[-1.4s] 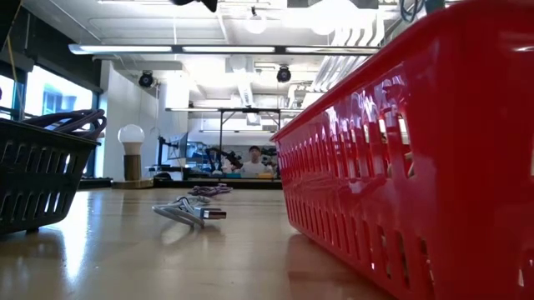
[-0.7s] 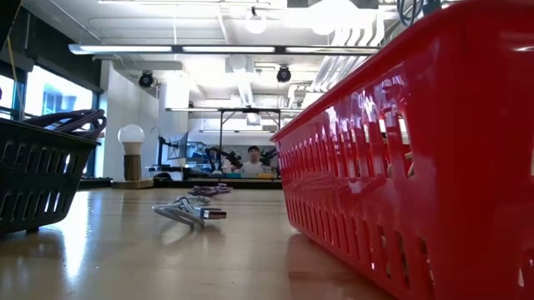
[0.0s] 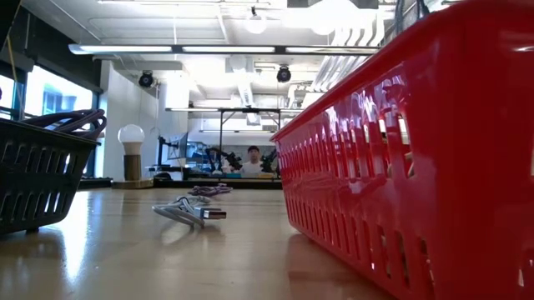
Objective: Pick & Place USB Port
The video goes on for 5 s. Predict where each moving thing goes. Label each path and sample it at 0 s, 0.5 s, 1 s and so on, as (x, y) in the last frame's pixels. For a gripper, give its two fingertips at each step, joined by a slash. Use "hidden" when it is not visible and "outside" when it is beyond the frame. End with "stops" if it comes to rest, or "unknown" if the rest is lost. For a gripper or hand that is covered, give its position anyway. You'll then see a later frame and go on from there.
robot's right gripper: outside (402, 6)/(389, 5) (406, 41)/(391, 38) (411, 40)/(395, 38) (412, 36)/(396, 35) (412, 35)/(396, 35) (397, 52)/(383, 50) (400, 68)/(382, 64) (404, 65)/(385, 62) (404, 64)/(385, 62) (417, 61)/(396, 60)

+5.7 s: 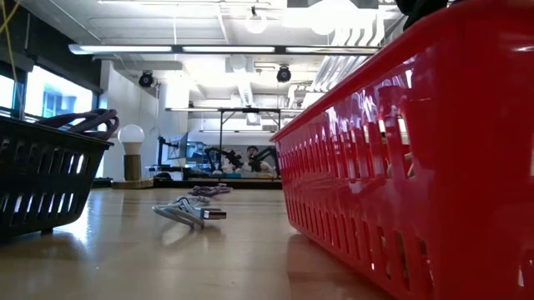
purple cable bundle: (209, 191) (209, 191) (209, 191) (209, 191) (209, 191) (210, 191) (212, 179) (213, 114) (164, 64) (102, 18) (77, 39)
robot's left gripper: outside outside outside (156, 91)/(166, 94) (218, 141)/(228, 140) (210, 184)/(220, 184) (207, 201)/(210, 201) (209, 146)/(210, 147) (206, 3)/(207, 2) outside outside
robot's right gripper: (416, 60)/(395, 59) (423, 61)/(400, 61) (422, 60)/(400, 60) (430, 51)/(406, 52) (434, 56)/(410, 58) (442, 63)/(417, 64) (454, 63)/(426, 66) (497, 52)/(460, 55) (481, 70)/(450, 68) (525, 50)/(483, 52) (532, 35)/(487, 41)

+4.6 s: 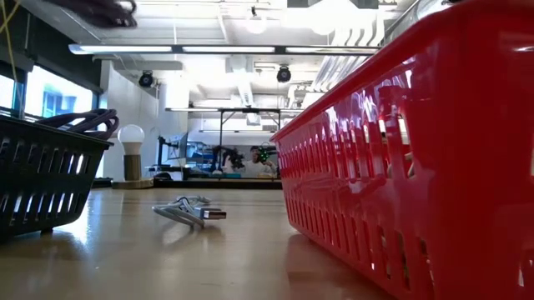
purple cable bundle: (90, 8) (73, 46) (57, 84) (42, 107) (36, 108) stops
robot's left gripper: outside outside outside outside (72, 32)/(123, 10) outside outside (240, 8)/outside (243, 6)/outside (239, 8)/outside (237, 10)/outside
robot's right gripper: (529, 43)/(485, 46) (532, 34)/(487, 40) (531, 33)/(486, 39) (501, 27)/(463, 30) (413, 66)/(402, 63) (424, 129)/(414, 133) (447, 169)/(437, 173) (435, 179)/(430, 184) (451, 212)/(448, 209) (455, 219)/(451, 217) (459, 221)/(457, 220)

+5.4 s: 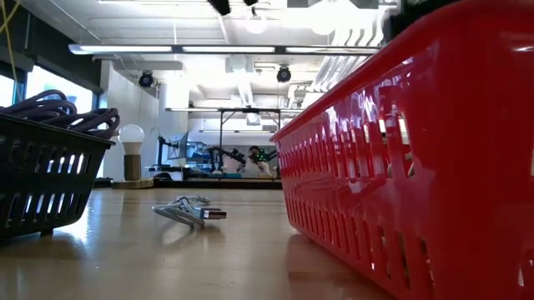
red cable bundle: hidden hidden hidden hidden hidden hidden (400, 117) (405, 133) stops
red plastic basket: (413, 154) (413, 154) (413, 154) (413, 154) (420, 160) (431, 169) (442, 178) stops
robot's left gripper: (234, 11)/(258, 1) (209, 14)/outside (216, 8)/outside (227, 5)/outside (190, 7)/outside outside outside (185, 0)/outside (220, 77)/(193, 86) (217, 148)/(194, 146) (213, 179)/(184, 178)
robot's right gripper: (446, 137)/(444, 138) outside outside outside outside (333, 61)/(327, 71) (347, 106)/(336, 124) (367, 40)/(347, 67) outside outside outside

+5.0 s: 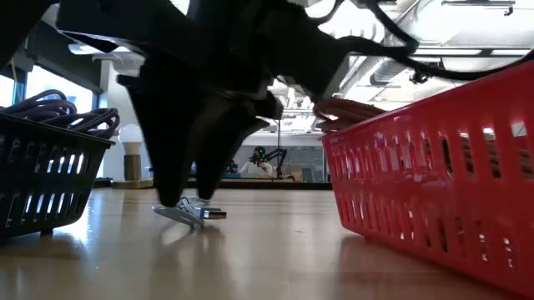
white USB cable: (189, 212) (174, 215) (159, 208) (188, 200) (213, 166) (229, 72) (178, 16) hidden hidden hidden hidden
red cable bundle: (405, 135) (400, 148) (400, 148) hidden hidden hidden hidden hidden hidden hidden hidden
red plastic basket: (442, 178) (445, 181) (445, 183) (456, 175) (461, 172) stops
robot's left gripper: (213, 179)/(184, 178) (192, 228)/(159, 236) (199, 219)/(192, 222) (242, 186)/(238, 189) (254, 150)/(250, 153) (280, 39)/(283, 40) outside outside outside outside outside

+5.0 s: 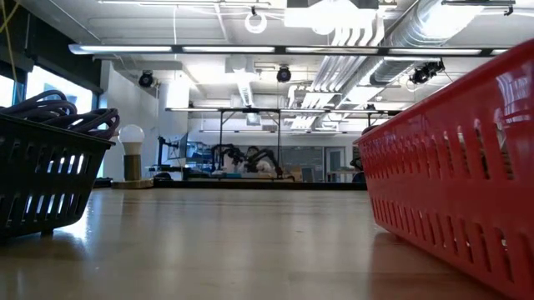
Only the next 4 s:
robot's left gripper: outside outside outside outside outside outside outside outside (191, 3)/(207, 4)
robot's right gripper: outside outside outside outside outside outside outside (351, 3)/(349, 4) outside/(376, 0)

